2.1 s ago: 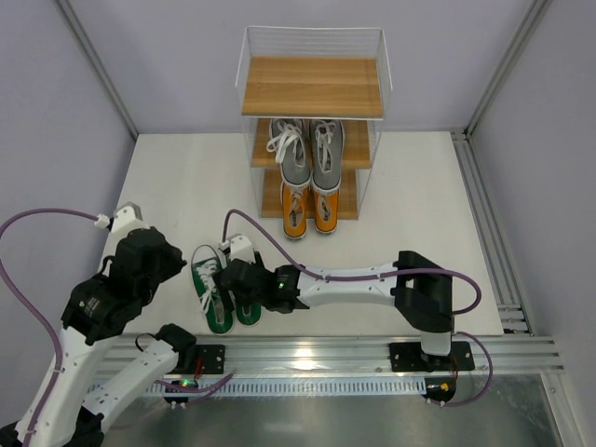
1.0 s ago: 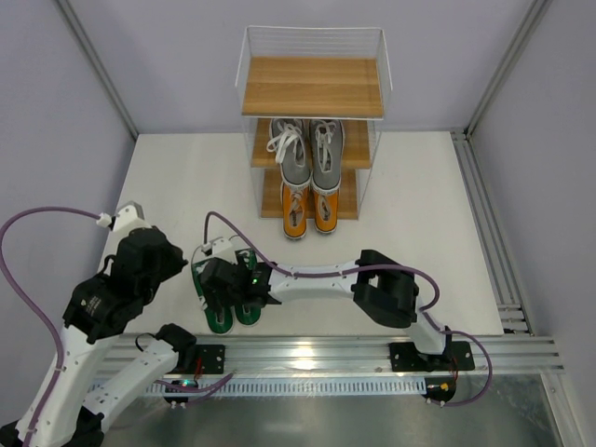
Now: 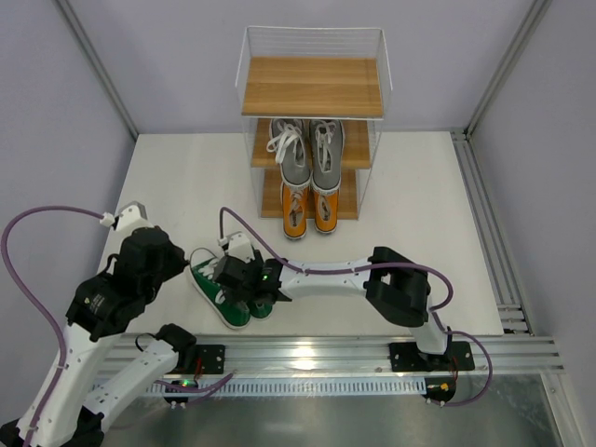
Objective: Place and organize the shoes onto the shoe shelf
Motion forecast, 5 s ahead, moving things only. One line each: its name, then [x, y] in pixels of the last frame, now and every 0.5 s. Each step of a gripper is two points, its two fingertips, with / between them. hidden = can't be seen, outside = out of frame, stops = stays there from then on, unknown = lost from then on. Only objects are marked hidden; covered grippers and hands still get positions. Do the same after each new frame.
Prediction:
green sneaker: [219, 289] [232, 289] [267, 292] [272, 294] [272, 295] [277, 299] [281, 302] [267, 268] [266, 168] [269, 95] [295, 76]
green sneaker: [250, 276] [262, 275] [296, 278] [299, 278] [299, 279] [301, 281] [304, 283] [293, 241] [299, 142] [310, 76] [342, 68]
robot's left gripper: [182, 250]/[182, 250] [183, 250]/[184, 250] [191, 247]/[191, 247] [201, 243]/[201, 243] [202, 244]/[202, 244] [202, 247]/[202, 247] [204, 246]/[204, 246] [208, 240]/[208, 240] [207, 238]/[207, 238] [199, 244]/[199, 243] [198, 245]/[198, 245]
robot's right gripper: [233, 291]/[256, 280] [243, 287]/[245, 286] [288, 289]/[290, 288] [291, 299]/[306, 291] [287, 300]/[300, 290] [289, 292]/[293, 289] [299, 300]/[300, 299] [289, 257]/[290, 255] [294, 136]/[297, 135] [298, 93]/[301, 93] [320, 82]/[323, 82]

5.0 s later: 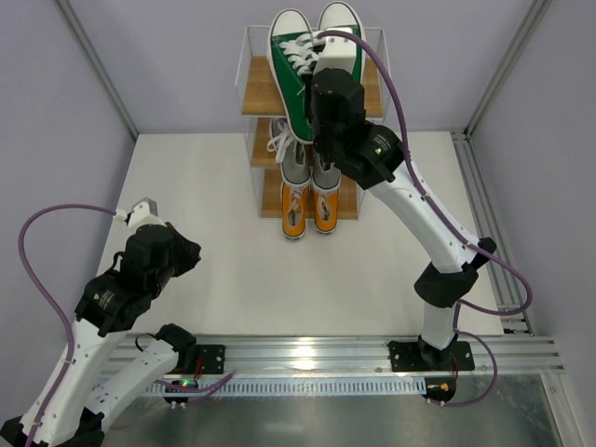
green sneaker: [294, 76] [304, 75] [301, 75] [301, 82] [302, 88] stops
green sneaker: [342, 68] [349, 73] [346, 74] [347, 77] [358, 84] [354, 91] [346, 91] stops
robot's left gripper: [198, 245]/[198, 245] [197, 246]/[197, 246] [195, 245]/[195, 245] [193, 242]/[193, 242] [195, 230]/[195, 230] [194, 230]/[194, 230] [192, 230]/[192, 230] [191, 230]/[191, 230] [193, 229]/[193, 229] [197, 226]/[197, 226] [208, 219]/[208, 218]
robot's right gripper: [320, 83]/[322, 82] [325, 83]/[328, 83] [323, 81]/[327, 82] [298, 63]/[337, 71] [330, 47]/[373, 58] [302, 72]/[341, 73] [290, 81]/[326, 72] [293, 82]/[330, 73] [319, 92]/[360, 87] [320, 87]/[362, 78] [400, 122]/[405, 122]

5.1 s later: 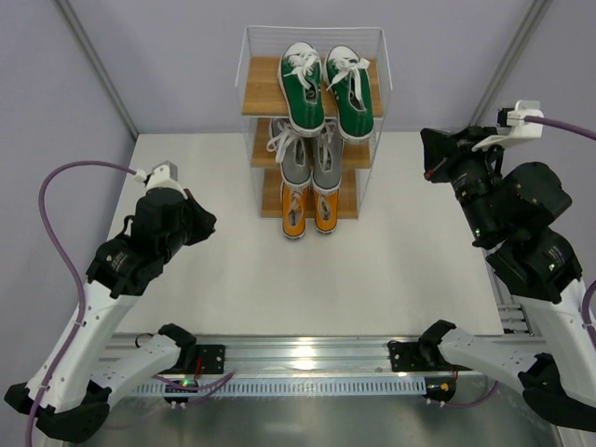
green sneaker: [349, 94] [348, 93] [341, 87] [337, 87] [338, 87] stops
gray sneaker: [292, 150] [292, 150] [291, 149] [290, 147] [290, 147] [290, 147] [290, 147] [293, 144] [300, 143] [301, 142] [293, 142]
robot's left gripper: [214, 217]/[214, 217] [218, 211]/[218, 211] [215, 212]/[215, 211] [219, 208]/[219, 207] [233, 190]/[233, 190] [257, 161]/[257, 161] [268, 147]/[268, 147] [274, 141]/[274, 141] [282, 140]/[283, 140] [237, 137]/[237, 136] [227, 160]/[227, 160]
robot's right gripper: [420, 128]/[421, 128] [365, 143]/[365, 143] [343, 130]/[343, 130] [342, 146]/[343, 146] [378, 179]/[378, 179] [364, 206]/[365, 206] [363, 206]/[363, 206] [364, 207]/[364, 207] [363, 206]/[363, 206] [352, 197]/[352, 197] [325, 183]/[326, 183]

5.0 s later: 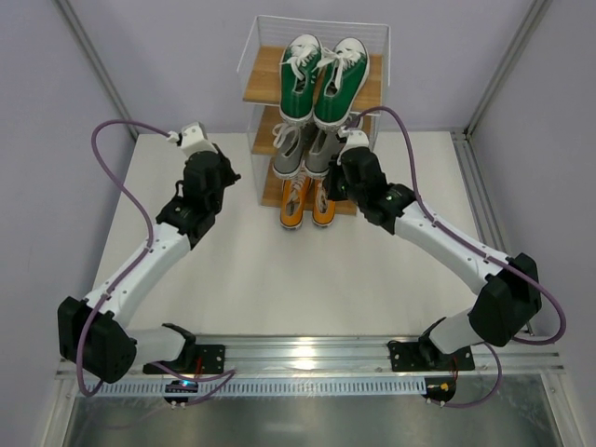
robot's left gripper: [227, 160]/[227, 160] [249, 165]/[249, 165] [278, 171]/[279, 171] [289, 167]/[290, 167] [262, 187]/[262, 187] [284, 235]/[285, 235] [293, 231]/[293, 231] [297, 223]/[297, 223] [278, 224]/[278, 224] [264, 230]/[264, 230] [254, 230]/[254, 230]
robot's right gripper: [325, 183]/[325, 183] [339, 182]/[339, 182] [348, 188]/[349, 188] [351, 191]/[351, 190] [365, 204]/[366, 204] [365, 222]/[365, 222] [361, 229]/[362, 229] [357, 234]/[357, 234] [344, 240]/[345, 240] [328, 227]/[329, 227] [322, 224]/[322, 224]

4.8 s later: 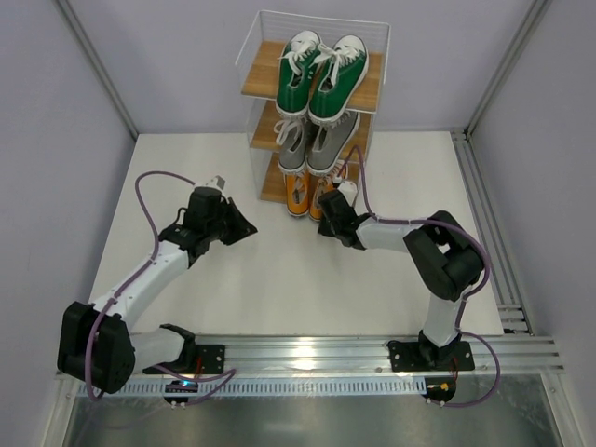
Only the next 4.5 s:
green sneaker: [297, 75] [297, 75] [297, 75] [297, 75] [297, 75] [301, 73] [308, 69] stops
green sneaker: [338, 80] [338, 80] [338, 80] [338, 80] [338, 80] [342, 76] [349, 70] stops
gray sneaker: [294, 137] [294, 137] [294, 137] [294, 137] [294, 137] [298, 135] [306, 132] stops
gray sneaker: [332, 141] [332, 141] [332, 141] [332, 141] [332, 141] [335, 137] [343, 130] stops
orange sneaker: [327, 189] [328, 189] [328, 189] [328, 189] [328, 189] [330, 185] [336, 179] stops
wood and wire shoe shelf: [312, 111] [312, 111] [312, 111] [312, 111] [312, 111] [314, 109] [322, 105] stops
robot's left gripper: [255, 230]/[255, 230] [254, 231]/[254, 231] [245, 215]/[246, 215] [240, 211]/[241, 211] [236, 216]/[236, 216] [234, 218]/[235, 218] [234, 220]/[234, 220] [217, 205]/[248, 198] stops
robot's right gripper: [324, 225]/[324, 225] [320, 223]/[321, 223] [321, 225]/[321, 225] [361, 212]/[361, 212] [355, 189]/[355, 189] [355, 168]/[355, 168] [365, 157]/[365, 157] [387, 144]/[414, 140] [409, 156]/[439, 148] [410, 153]/[439, 145]

